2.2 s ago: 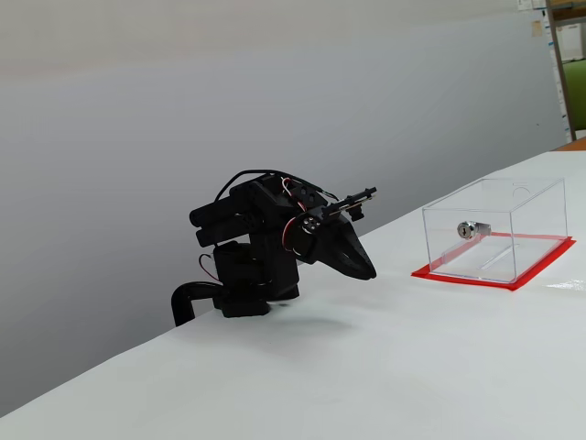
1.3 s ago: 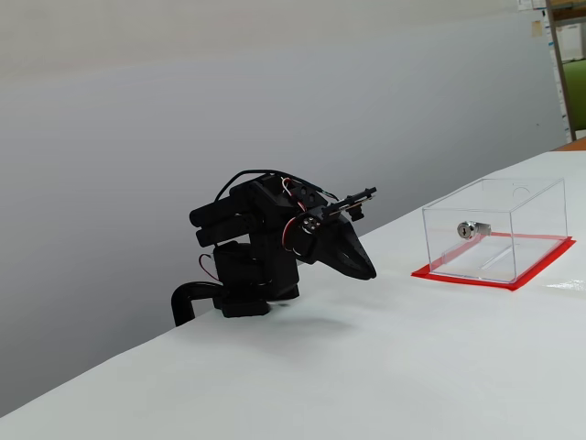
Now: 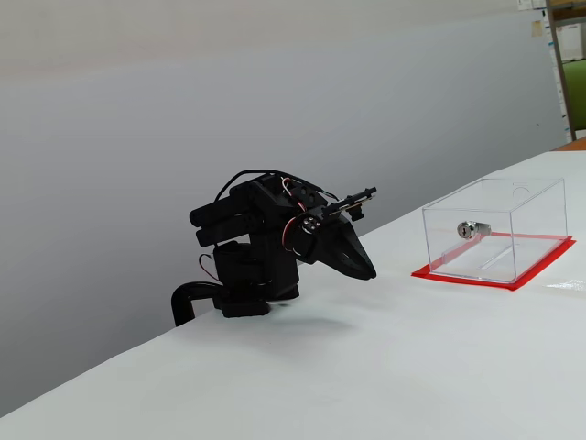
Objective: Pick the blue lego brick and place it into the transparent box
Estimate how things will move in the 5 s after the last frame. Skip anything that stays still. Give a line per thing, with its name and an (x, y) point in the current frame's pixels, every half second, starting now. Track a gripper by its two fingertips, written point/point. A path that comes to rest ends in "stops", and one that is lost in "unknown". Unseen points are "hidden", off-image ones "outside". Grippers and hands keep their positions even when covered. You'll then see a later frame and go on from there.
black robot gripper: (369, 279)/(375, 276) (369, 279)/(375, 276) (369, 279)/(375, 276) (369, 279)/(375, 276) (369, 279)/(375, 276) (369, 279)/(375, 276) (345, 289)/(352, 287) (297, 302)/(306, 300) (245, 305)/(254, 304) (233, 305)/(242, 305) (258, 300)/(267, 299)

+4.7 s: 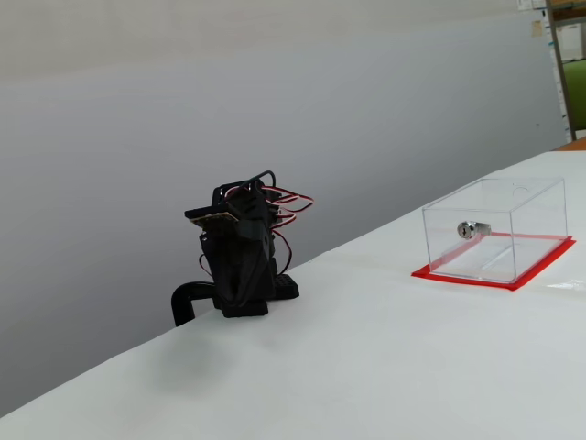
black robot gripper: (231, 305)/(240, 305) (277, 297)/(286, 295) (282, 315)/(291, 314) (273, 304)/(283, 303) (262, 324)/(276, 320) (274, 376)/(306, 367) (246, 429)/(313, 412) (244, 438)/(321, 438) (201, 438)/(279, 438) (176, 438)/(256, 438) (156, 438)/(238, 438)

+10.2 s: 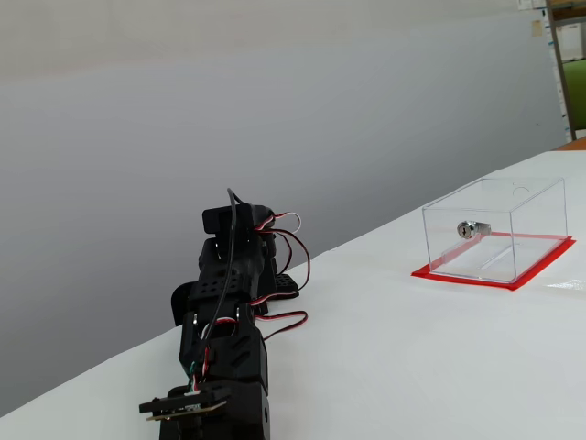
blue lego brick: hidden hidden hidden hidden (316, 273) (358, 183) (429, 76) (487, 49) (489, 91) (491, 134) (491, 168)
black robot gripper: outside outside outside outside (284, 269)/(340, 255) (327, 182)/(374, 168) (402, 77)/(432, 65) (469, 48)/(481, 43) (477, 88)/(485, 84) (486, 128)/(489, 126) (485, 140)/(482, 137)

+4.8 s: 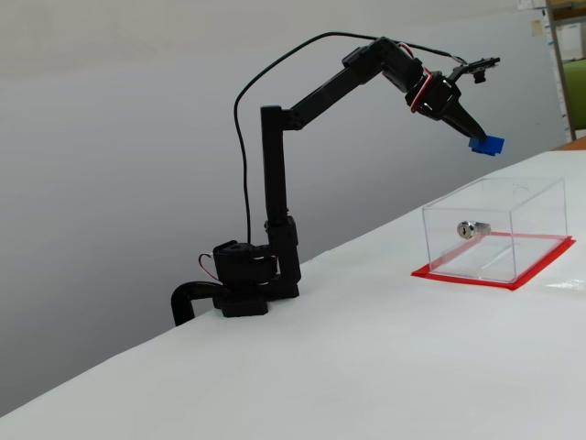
blue lego brick: (486, 145) (501, 214) (500, 239) (491, 242) (482, 245) stops
black robot gripper: (483, 140)/(485, 137) (487, 140)/(476, 137) (472, 137)/(462, 134) (448, 133)/(445, 130) (424, 129)/(428, 126) (393, 195)/(399, 192) (379, 253)/(385, 250) (372, 275)/(378, 272) stops

